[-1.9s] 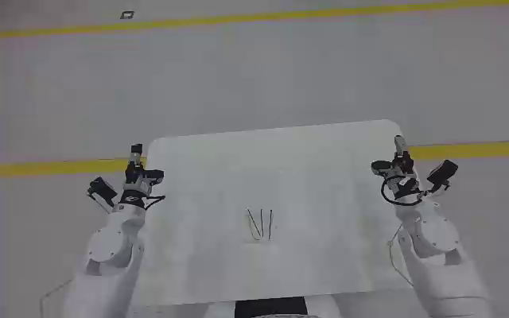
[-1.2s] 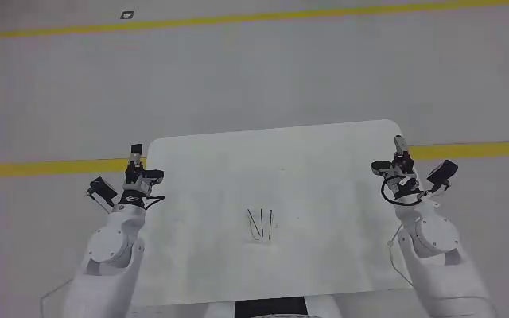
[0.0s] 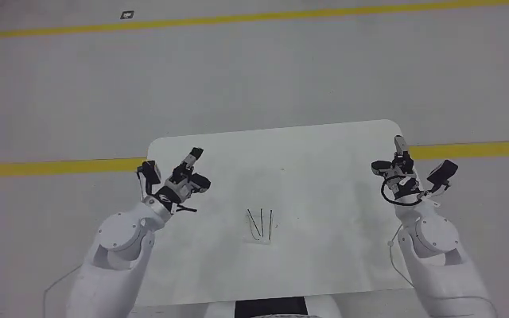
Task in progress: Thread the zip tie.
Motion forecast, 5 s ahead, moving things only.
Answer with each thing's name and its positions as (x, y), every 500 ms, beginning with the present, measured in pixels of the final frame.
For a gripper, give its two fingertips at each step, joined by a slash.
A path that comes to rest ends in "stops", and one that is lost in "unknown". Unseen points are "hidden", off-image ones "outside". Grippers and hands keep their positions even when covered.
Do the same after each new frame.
robot's left gripper: (205, 180)/(198, 149) (218, 197)/(224, 167) (227, 205)/(246, 183) (227, 206)/(246, 184) (236, 213)/(262, 198) (235, 212)/(262, 198) (248, 218)/(277, 213) (250, 223)/(282, 223) (236, 222)/(274, 229) stops

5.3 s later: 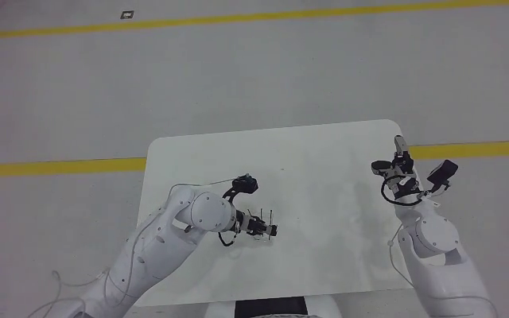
robot's left gripper: (239, 221)/(277, 231) (239, 221)/(277, 232) (240, 223)/(277, 232) (247, 229)/(266, 233) (249, 229)/(265, 232) (255, 227)/(265, 228) (257, 227)/(263, 228) (258, 228)/(261, 228) (259, 226)/(266, 227) stops

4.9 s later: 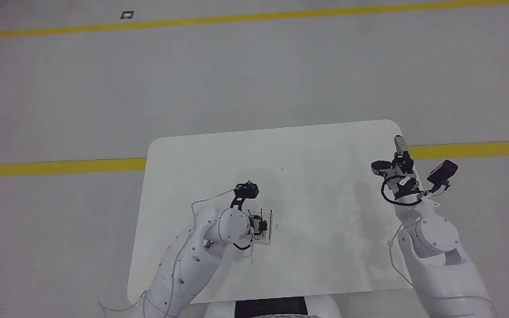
black zip tie: (262, 223) (262, 223) (262, 223) (259, 219) (255, 220) (248, 222) (241, 225) (233, 228) stops
robot's left gripper: (259, 224)/(266, 225) (260, 224)/(265, 224) (262, 225)/(263, 225) (259, 219)/(259, 219) (259, 221)/(259, 221) (257, 223)/(258, 223) (244, 221)/(244, 221) (237, 231)/(237, 232) stops
robot's right gripper: (400, 135)/(378, 163) (400, 135)/(378, 163) (400, 135)/(378, 163) (400, 135)/(378, 163) (400, 135)/(378, 163) (400, 135)/(378, 163) (400, 135)/(378, 163) (400, 135)/(378, 163) (400, 135)/(378, 163) (333, 143)/(331, 168) (309, 150)/(313, 170)

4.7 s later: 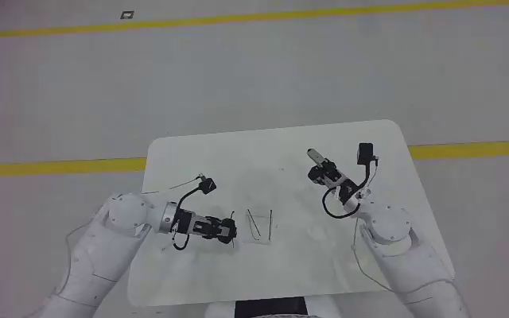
robot's right gripper: (310, 149)/(313, 170) (307, 151)/(311, 171) (271, 182)/(279, 193) (256, 199)/(265, 209) (244, 204)/(254, 212) (234, 196)/(245, 215) (234, 195)/(243, 216) (231, 197)/(242, 217) (229, 203)/(237, 213) (227, 210)/(232, 215) (227, 211)/(230, 214)

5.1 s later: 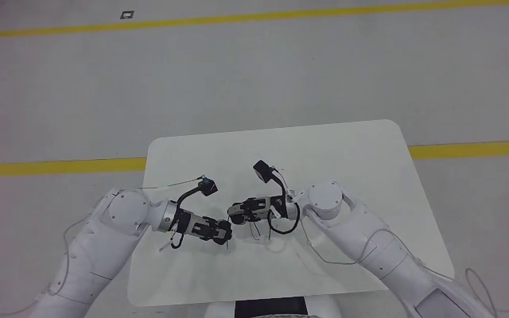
black zip tie: (227, 231) (227, 231) (227, 231) (227, 231) (230, 228) (239, 216) (249, 200) (252, 192) (251, 186) (247, 185) (243, 184)
robot's left gripper: (231, 235)/(231, 235) (231, 235)/(231, 235) (231, 235)/(231, 235) (231, 235)/(231, 235) (231, 235)/(231, 235) (222, 228)/(234, 241) (219, 227)/(233, 241) (217, 211)/(223, 209) (218, 209)/(222, 201) (226, 205)/(222, 192) (225, 205)/(215, 188)
robot's right gripper: (227, 212)/(230, 214) (228, 213)/(229, 213) (227, 212)/(228, 214) (226, 213)/(227, 214) (227, 212)/(228, 213) (239, 199)/(239, 199) (249, 190)/(249, 191) (262, 176)/(262, 176) (260, 175)/(260, 176) (256, 172)/(256, 173) (253, 173)/(253, 173)

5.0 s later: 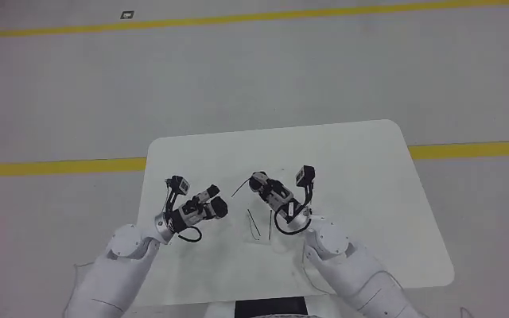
black zip tie: (243, 184) (233, 192) (231, 194) stops
robot's left gripper: (225, 205)/(215, 188) (230, 209)/(210, 189) (231, 206)/(212, 188) (231, 206)/(213, 188) (231, 204)/(212, 186) (230, 203)/(212, 185) (232, 203)/(218, 187) (232, 201)/(224, 190) stops
robot's right gripper: (253, 173)/(253, 173) (243, 181)/(243, 181) (241, 183)/(241, 183) (237, 187)/(237, 187) (240, 187)/(240, 187) (242, 190)/(242, 190) (241, 190)/(241, 191) (241, 190)/(241, 191) (239, 192)/(239, 192) stops

